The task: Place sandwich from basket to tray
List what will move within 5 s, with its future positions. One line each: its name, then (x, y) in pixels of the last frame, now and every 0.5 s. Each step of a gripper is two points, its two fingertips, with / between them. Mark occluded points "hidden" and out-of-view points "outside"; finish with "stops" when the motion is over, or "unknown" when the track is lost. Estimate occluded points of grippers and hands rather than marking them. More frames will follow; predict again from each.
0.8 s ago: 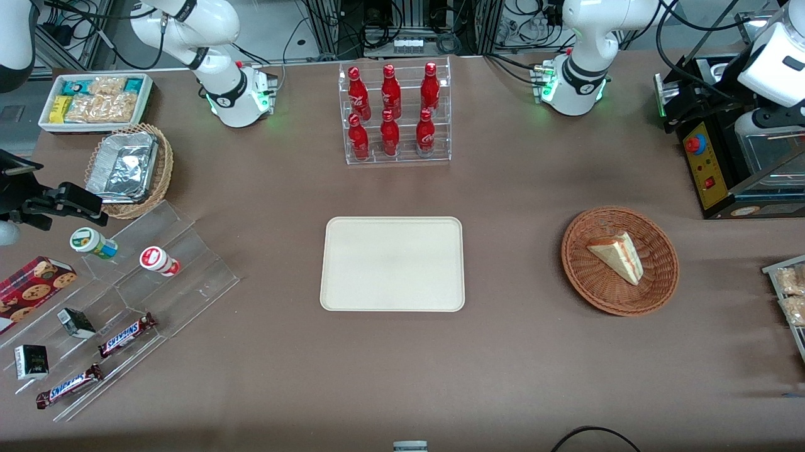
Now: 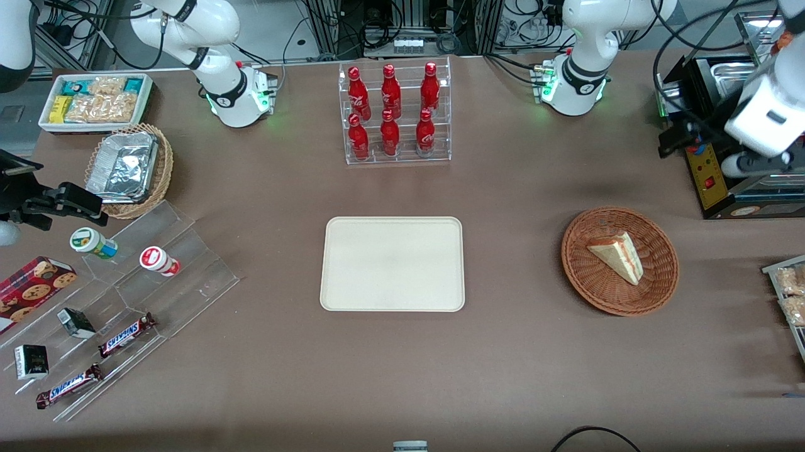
triangular sandwich: (619, 257) (619, 257) (619, 257) (619, 257) (619, 257) (620, 258) (621, 258) (614, 254) (601, 247) (588, 239) (538, 242)
gripper: (662, 152)/(712, 147) (653, 203)/(696, 187) (631, 233)/(662, 209) (621, 241)/(647, 218) (614, 250)/(639, 228) (607, 254)/(631, 232) (608, 251)/(628, 232) (616, 248)/(622, 242) (618, 232)/(625, 226) (587, 220)/(593, 217) (525, 218)/(532, 215)

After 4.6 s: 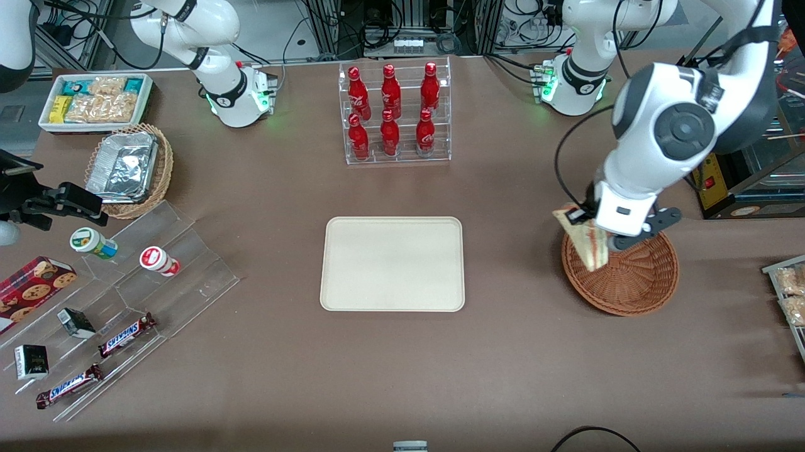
triangular sandwich: (585, 237) (526, 243) (468, 249) (429, 252) (426, 262) (426, 267) stops
gripper: (578, 220)/(585, 216) (510, 215)/(517, 212) (453, 217)/(460, 215) (424, 227)/(431, 226) (421, 242)/(428, 241) (423, 249)/(429, 248) (425, 254)/(432, 253) (419, 255)/(436, 252) (406, 257)/(440, 251) (425, 229)/(464, 218) (470, 209)/(513, 193)

